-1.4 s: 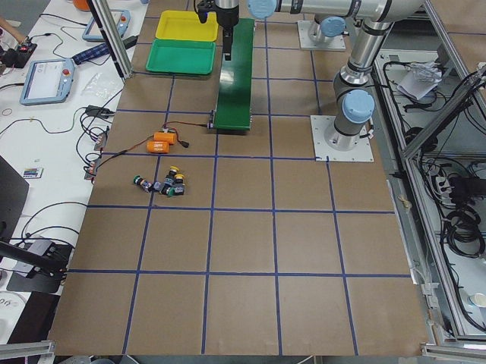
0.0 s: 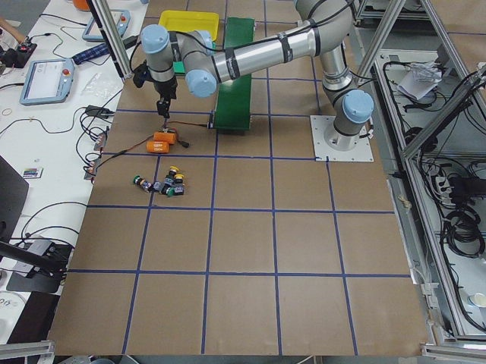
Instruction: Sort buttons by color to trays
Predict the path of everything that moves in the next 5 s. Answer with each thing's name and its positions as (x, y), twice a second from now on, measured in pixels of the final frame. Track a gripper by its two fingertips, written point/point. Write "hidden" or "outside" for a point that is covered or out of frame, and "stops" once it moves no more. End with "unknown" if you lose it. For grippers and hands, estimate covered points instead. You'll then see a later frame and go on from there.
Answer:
orange cylinder with white print: (158, 147) (158, 147) (158, 147) (158, 147) (158, 147) (158, 147) (160, 148) (177, 133) (200, 113) (214, 103) (221, 104)
robot's left gripper: (168, 116)/(174, 99) (145, 141)/(151, 123) (149, 151)/(154, 133) (154, 156)/(159, 138) (155, 159)/(160, 141) (154, 162)/(160, 145) (157, 160)/(160, 147) (162, 141)/(167, 131) (193, 116)/(202, 109) (212, 102)/(223, 99) (223, 106)/(233, 104)

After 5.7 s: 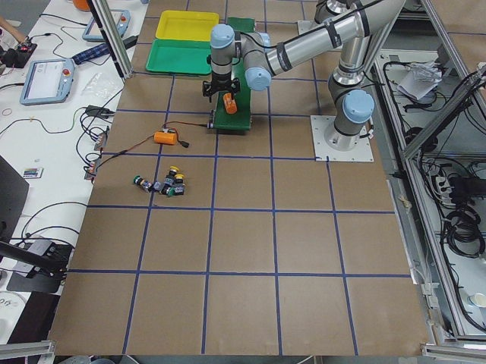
orange cylinder with white print: (230, 104) (233, 101) (236, 98) hidden hidden hidden hidden hidden (238, 79) (238, 77) (239, 74)
plain orange cylinder: (165, 138) (165, 138) (165, 138) (165, 138) (165, 138) (166, 137) (187, 123) (208, 109) (227, 96) (229, 100) (231, 103)
robot's left gripper: (210, 101)/(230, 99) (182, 108)/(201, 99) (164, 128)/(177, 113) (162, 146)/(170, 130) (165, 147)/(172, 130) (167, 146)/(171, 135) (175, 126)/(180, 117) (202, 107)/(211, 100) (223, 102)/(233, 98) (226, 108)/(236, 106) (223, 105)/(237, 103)

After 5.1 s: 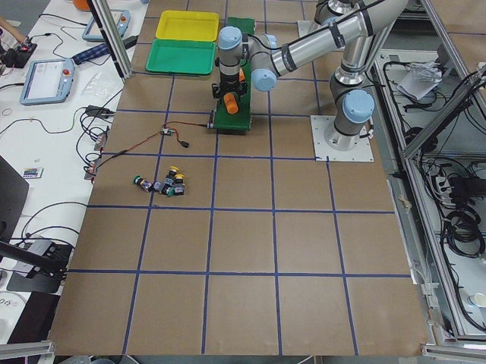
orange cylinder with white print: (239, 74) hidden hidden hidden (238, 63) (238, 62) (239, 59) (239, 57) hidden hidden hidden
plain orange cylinder: (231, 104) (235, 101) (237, 98) (237, 95) (236, 91) (236, 89) (236, 86) (236, 83) (236, 80) (237, 78) (237, 77)
green push button: (143, 183) (143, 183) (143, 183) (143, 183) (143, 183) (143, 183) (148, 169) (159, 143) (184, 127) (211, 112) (228, 103)
robot's left gripper: (222, 104)/(238, 101) (207, 105)/(227, 102) (176, 128)/(199, 123) (154, 168)/(172, 154) (144, 189)/(156, 171) (146, 190)/(154, 175) (147, 181)/(150, 174) (166, 147)/(168, 140) (203, 115)/(204, 108) (226, 108)/(226, 102) (230, 108)/(231, 100)

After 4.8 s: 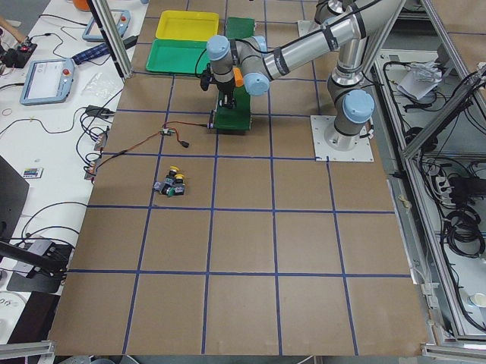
orange cylinder with white print: hidden hidden hidden (238, 44) (239, 42) (239, 40) (239, 38) (240, 36) (240, 34) (240, 32) (240, 30)
plain orange cylinder: (237, 77) hidden hidden (238, 69) (238, 67) (238, 65) (238, 62) (238, 60) (238, 57) stops
green push button: (227, 103) (228, 103) (229, 100) (229, 97) (230, 95) (230, 92) (230, 90) (230, 87) (231, 84) hidden hidden
green push button: (163, 189) (163, 189) (163, 189) (163, 189) (163, 189) (163, 189) (163, 187) (164, 181) (164, 174) (177, 150) (198, 123)
robot's left gripper: (231, 108)/(231, 102) (224, 109)/(226, 96) (194, 123)/(196, 104) (158, 170)/(164, 150) (142, 189)/(152, 170) (148, 197)/(157, 178) (154, 198)/(162, 179) (158, 193)/(163, 183) (156, 189)/(160, 180) (169, 153)/(172, 144) (200, 121)/(201, 112)
robot's right gripper: (251, 1)/outside (251, 2)/outside (252, 2)/outside (253, 3)/outside (253, 4)/outside (252, 3)/outside (251, 4)/outside (252, 5)/outside (251, 5)/outside (251, 7)/outside (246, 10)/outside

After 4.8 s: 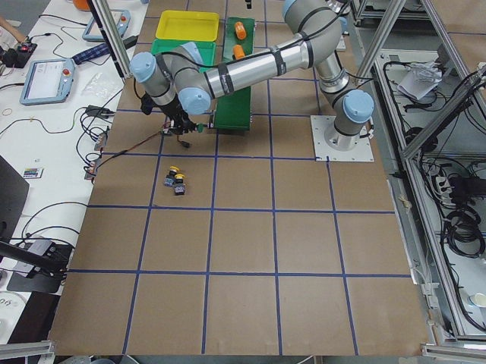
plain orange cylinder: (238, 54) hidden hidden hidden hidden (240, 43) (240, 41) (240, 39) (240, 37) (241, 34) (241, 33)
green push button: (192, 127) (207, 118) (221, 110) (228, 104) (229, 101) (230, 98) (231, 96) (232, 93) (232, 90) (232, 87) (232, 85)
robot's left gripper: (188, 132)/(190, 123) (210, 113)/(211, 106) (219, 112)/(219, 105) (226, 111)/(226, 104) (216, 110)/(216, 95) (183, 128)/(186, 111) (165, 162)/(177, 146) (162, 172)/(180, 161) (163, 176)/(183, 168) (163, 176)/(183, 169) (162, 179)/(180, 173)
robot's right gripper: (249, 9)/outside (245, 11)/(247, 1) (244, 15)/(245, 5) (241, 22)/(242, 11) (238, 26)/(240, 15) (235, 33)/(237, 23) (234, 45)/(237, 35) (235, 54)/(238, 44) (235, 61)/(239, 51) (236, 64)/(240, 54) (237, 59)/(238, 55)

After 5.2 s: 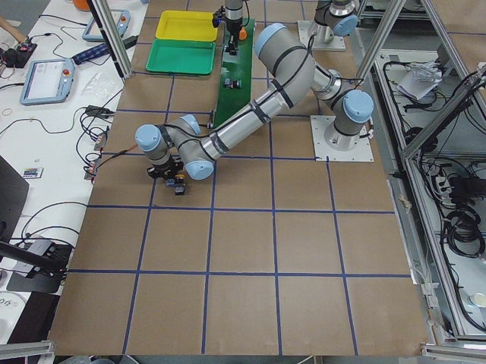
plain orange cylinder: (241, 32) (241, 30) (241, 28) (241, 25) (241, 23) (241, 21) (241, 20) (241, 18) (241, 16) stops
green push button: (232, 50) (217, 45) (202, 41) hidden hidden hidden (196, 48) stops
green push button: (232, 83) hidden hidden hidden hidden hidden hidden hidden (234, 65) stops
yellow push button: (171, 177) (183, 153) (196, 130) (211, 112) (225, 100) (225, 100) (226, 101) (226, 99) (226, 96) (227, 94) (227, 92)
robot's left gripper: (165, 178)/(178, 173) (168, 164)/(176, 160) (184, 134)/(189, 128) (212, 116)/(213, 110) (224, 108)/(224, 102) (227, 111)/(226, 106) (226, 111)/(225, 99) (207, 107)/(209, 90) (177, 147)/(185, 129) (161, 177)/(179, 164) (167, 185)/(187, 176)
robot's right gripper: (234, 55)/(235, 51) (217, 36)/(219, 32) (202, 41)/(204, 37) (199, 46)/(200, 42) (201, 46)/(201, 42) (200, 47)/(202, 39) (203, 38)/(205, 26) (217, 17)/(221, 6) (229, 16)/(233, 4) (225, 34)/(230, 24) (223, 50)/(228, 39)

